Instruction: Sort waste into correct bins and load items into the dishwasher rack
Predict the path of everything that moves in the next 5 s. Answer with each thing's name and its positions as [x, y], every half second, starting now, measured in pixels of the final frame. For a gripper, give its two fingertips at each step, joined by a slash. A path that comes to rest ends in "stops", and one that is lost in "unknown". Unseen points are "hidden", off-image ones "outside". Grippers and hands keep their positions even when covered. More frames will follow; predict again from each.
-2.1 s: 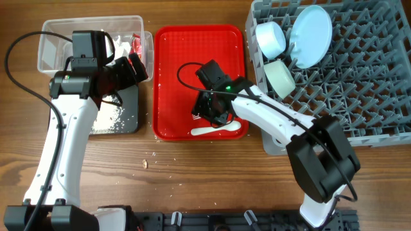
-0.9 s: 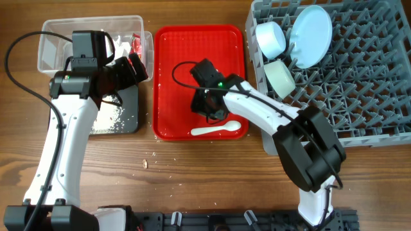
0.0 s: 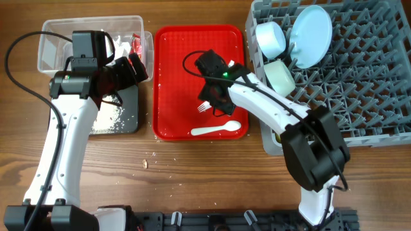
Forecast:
white plastic fork: [221, 100] hidden hidden [216, 83] [212, 84] [202, 91] [195, 96] [195, 95] [198, 94] [199, 86] hidden
robot's right gripper: [207, 97]/[224, 106] [198, 100]/[204, 104] [197, 100]/[204, 102] [201, 84]/[213, 91] [205, 88]/[211, 91] [191, 104]/[199, 106] [185, 108]/[192, 109] [184, 100]/[193, 102] [195, 108]/[200, 109] [211, 80]/[216, 80] [306, 67]/[313, 69]

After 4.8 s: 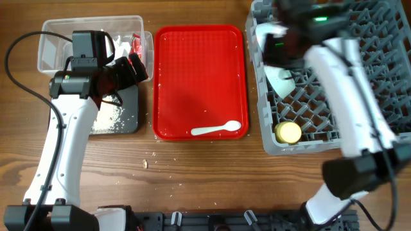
white plastic fork: hidden [313, 89] [302, 100] [300, 103] stops
white plastic spoon: [216, 128] [216, 128] [216, 128] [216, 128] [216, 128] [216, 128] [215, 128] [219, 120] [214, 99] hidden hidden
robot's right gripper: [275, 59]/[281, 61] [306, 89]/[314, 91] [302, 97]/[318, 101] [230, 91]/[244, 87] [217, 129]/[231, 120] [221, 128]/[235, 113] [226, 133]/[235, 123] [228, 130]/[229, 129] [263, 74]/[264, 74] [311, 84]/[322, 89] [291, 78]/[315, 85]

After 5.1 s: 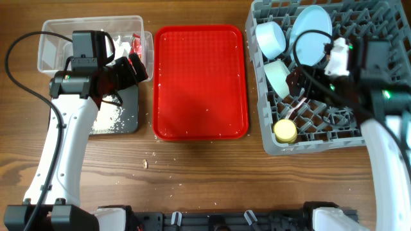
robot's left gripper: [113, 81]/[143, 68] [113, 81]/[143, 68] [113, 81]/[143, 68] [113, 81]/[143, 68] [113, 81]/[143, 68] [113, 81]/[143, 68] [109, 74]/[140, 62] [114, 118]/[145, 117] [114, 123]/[145, 123] stops
robot's right gripper: [287, 78]/[318, 86] [292, 62]/[322, 73] [281, 88]/[314, 80] [277, 122]/[308, 114] [280, 124]/[312, 115] stops

